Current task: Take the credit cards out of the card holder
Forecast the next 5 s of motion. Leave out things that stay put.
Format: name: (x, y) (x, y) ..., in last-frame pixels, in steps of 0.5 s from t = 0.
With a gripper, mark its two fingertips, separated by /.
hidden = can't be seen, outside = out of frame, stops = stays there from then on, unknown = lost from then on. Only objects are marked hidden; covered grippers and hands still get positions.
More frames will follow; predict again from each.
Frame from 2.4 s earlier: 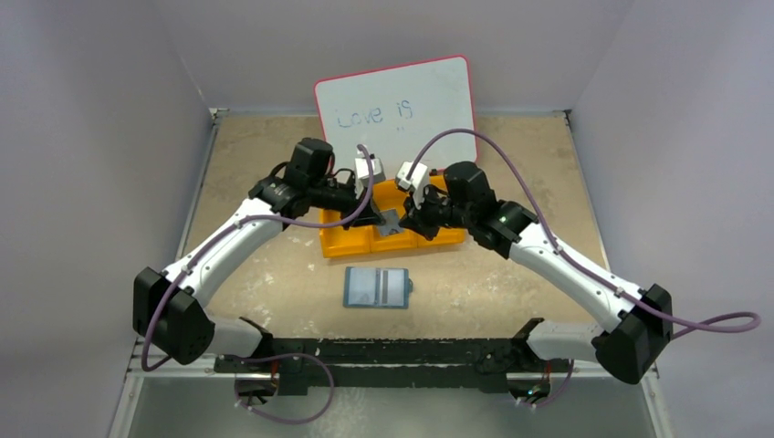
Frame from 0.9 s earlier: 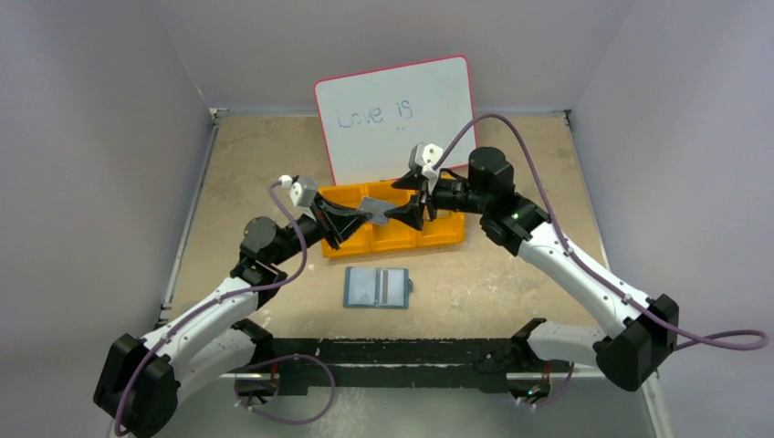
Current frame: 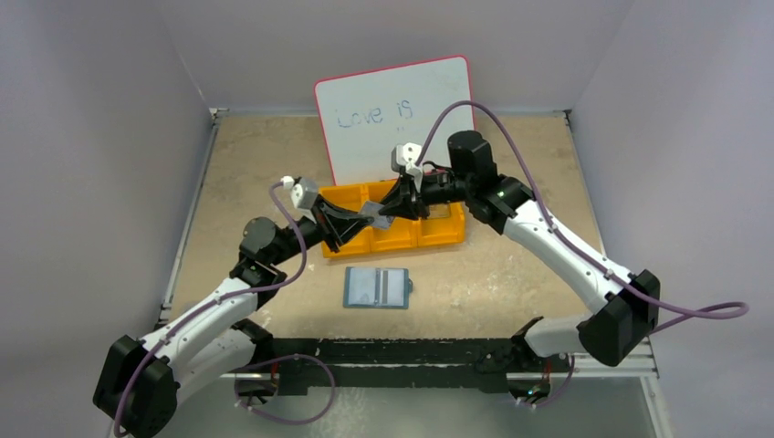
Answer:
grey credit card: (377, 215) (379, 215) (381, 213) (390, 205) (396, 198) (391, 196) (388, 199) (388, 197) stops
left gripper: (374, 217)/(371, 220) (374, 216)/(371, 221) (351, 208)/(364, 219) (332, 210)/(339, 234) (328, 219)/(317, 252) stops
right gripper: (381, 202)/(380, 213) (380, 207)/(380, 211) (382, 206)/(383, 210) (390, 200)/(393, 202) (394, 193)/(399, 195) (387, 191)/(392, 192) (383, 194)/(388, 196) (384, 192)/(388, 193) (385, 191)/(390, 193) (385, 191)/(392, 194) (385, 162)/(403, 176)

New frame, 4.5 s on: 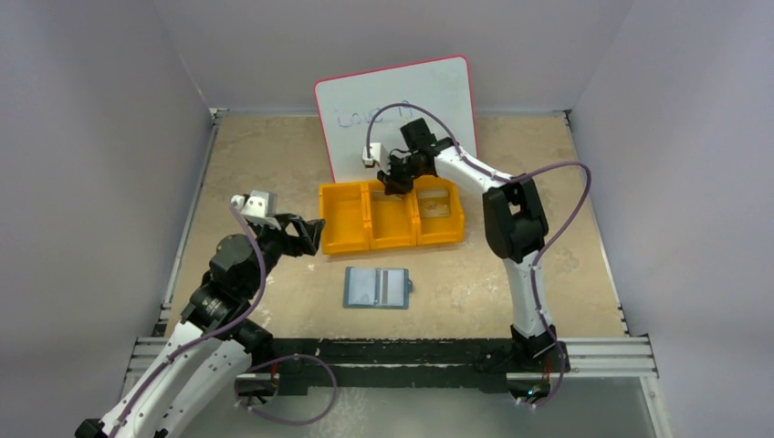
left gripper: (325, 220)/(316, 253) (325, 220)/(316, 253) (295, 196)/(320, 218) (305, 216)/(329, 242) (299, 228)/(325, 254) (273, 226)/(304, 246) stops
right gripper: (385, 191)/(392, 194) (385, 160)/(404, 174) (402, 170)/(423, 190) (381, 228)/(397, 242) (359, 272)/(373, 282) (343, 287)/(357, 296) (343, 290)/(357, 299) (344, 293)/(357, 300) stops

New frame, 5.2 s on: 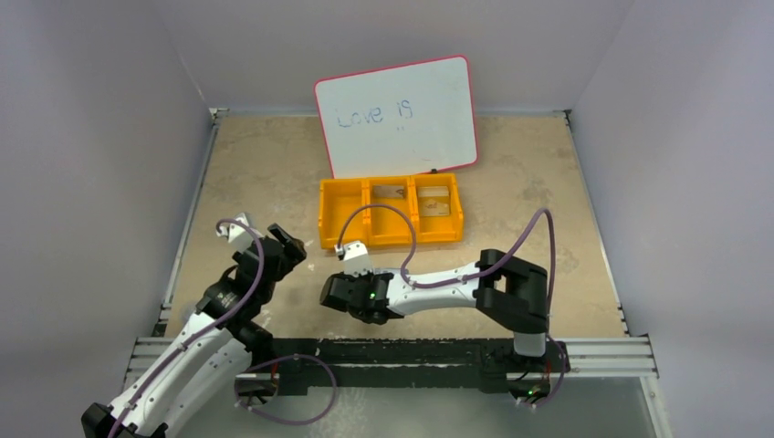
left gripper: (272, 224)/(304, 244) (277, 224)/(306, 246) (293, 222)/(321, 246) (311, 227)/(337, 254) (331, 244)/(356, 273) (337, 247)/(362, 276) (342, 257)/(359, 278) (347, 268)/(356, 280) (350, 272)/(355, 281) (351, 271)/(357, 282) (350, 256)/(366, 283)
right gripper: (343, 299)/(356, 306) (353, 293)/(364, 303) (371, 289)/(379, 301) (382, 280)/(390, 294) (372, 281)/(385, 291) (374, 284)/(386, 291) (376, 283)/(387, 289) stops

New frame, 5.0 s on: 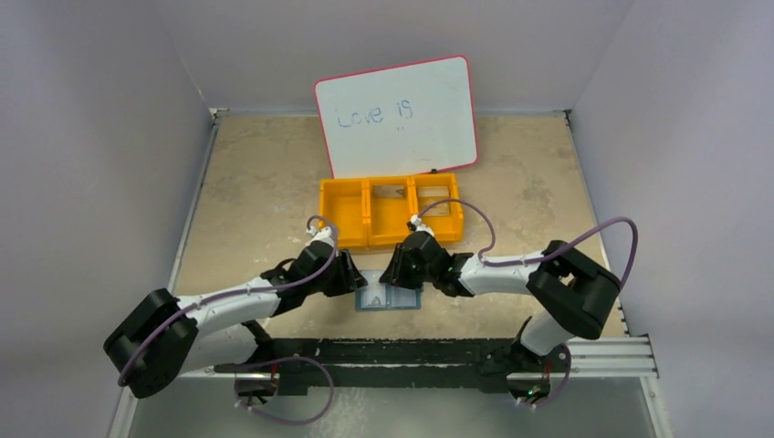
grey credit card with black stripe: (375, 290) (375, 290) (375, 291) (376, 291) (377, 292) (376, 291) (377, 290) (382, 290) (387, 289) (393, 289) (399, 288)
left gripper: (350, 255)/(366, 283) (354, 273)/(362, 287) (357, 276)/(362, 286) (358, 278)/(361, 289) (359, 281)/(360, 290) (359, 281)/(360, 290) (359, 281)/(360, 290) (359, 281)/(360, 290) (359, 281)/(360, 290) (359, 281)/(360, 290) (358, 273)/(356, 290)
right gripper: (380, 281)/(389, 287) (379, 279)/(388, 286) (381, 283)/(389, 289) (383, 286)/(389, 291) (385, 288)/(389, 292) (384, 287)/(387, 290) (384, 286)/(387, 289) (390, 285)/(393, 287) (396, 283)/(399, 286) (401, 281)/(404, 285) (406, 281)/(409, 284)

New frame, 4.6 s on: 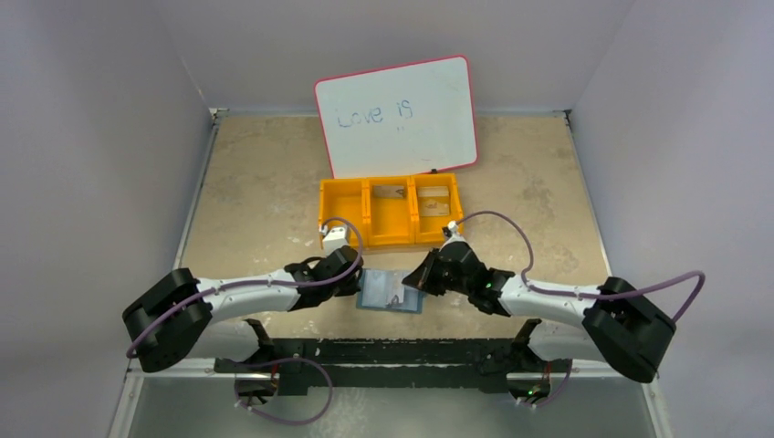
grey credit card with black stripe: (394, 289) (401, 288) (398, 275) (387, 270) (387, 275) (386, 278) (388, 283) (388, 262) (388, 259) stops
left gripper: (359, 281)/(360, 290) (357, 271)/(354, 290) (352, 235)/(364, 270) (364, 212)/(382, 246) (375, 239)/(381, 271) (377, 254)/(383, 279) (379, 272)/(379, 277) (381, 257)/(379, 262) stops
right gripper: (403, 281)/(405, 284) (408, 281)/(410, 284) (402, 266)/(404, 270) (394, 264)/(397, 267) (391, 268)/(393, 271) (391, 269)/(393, 273) (392, 273)/(394, 277) (396, 250)/(418, 269) (394, 244)/(409, 263) (392, 238)/(399, 257) (389, 235)/(389, 252)

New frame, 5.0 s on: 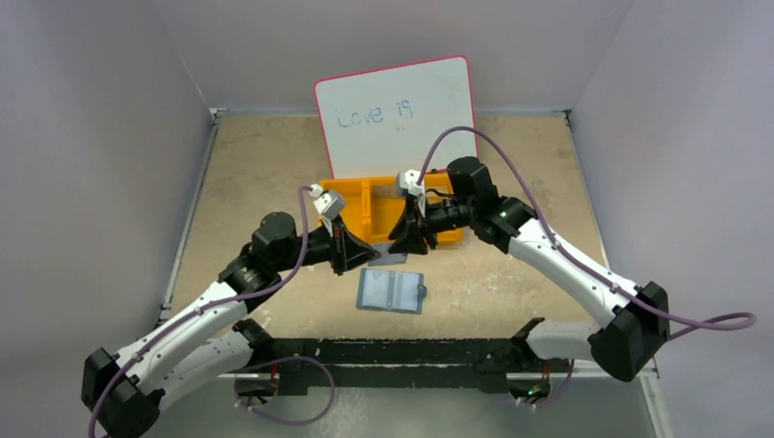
grey credit card with black stripe: (388, 254) (388, 254) (387, 254) (387, 253) (386, 238) (392, 194) (391, 196) (388, 196) (389, 193) (388, 196) (389, 205)
left gripper: (380, 252)/(377, 256) (379, 252)/(377, 256) (379, 252)/(376, 256) (372, 246)/(374, 254) (334, 221)/(361, 242) (306, 215)/(336, 233) stops
right gripper: (389, 236)/(388, 252) (388, 238)/(387, 251) (387, 240)/(385, 250) (385, 247)/(387, 251) (384, 233)/(387, 236) (389, 189)/(393, 193) (388, 193)/(392, 195) (384, 193)/(389, 195) (385, 187)/(392, 190) (384, 187)/(399, 191) (387, 188)/(405, 197)

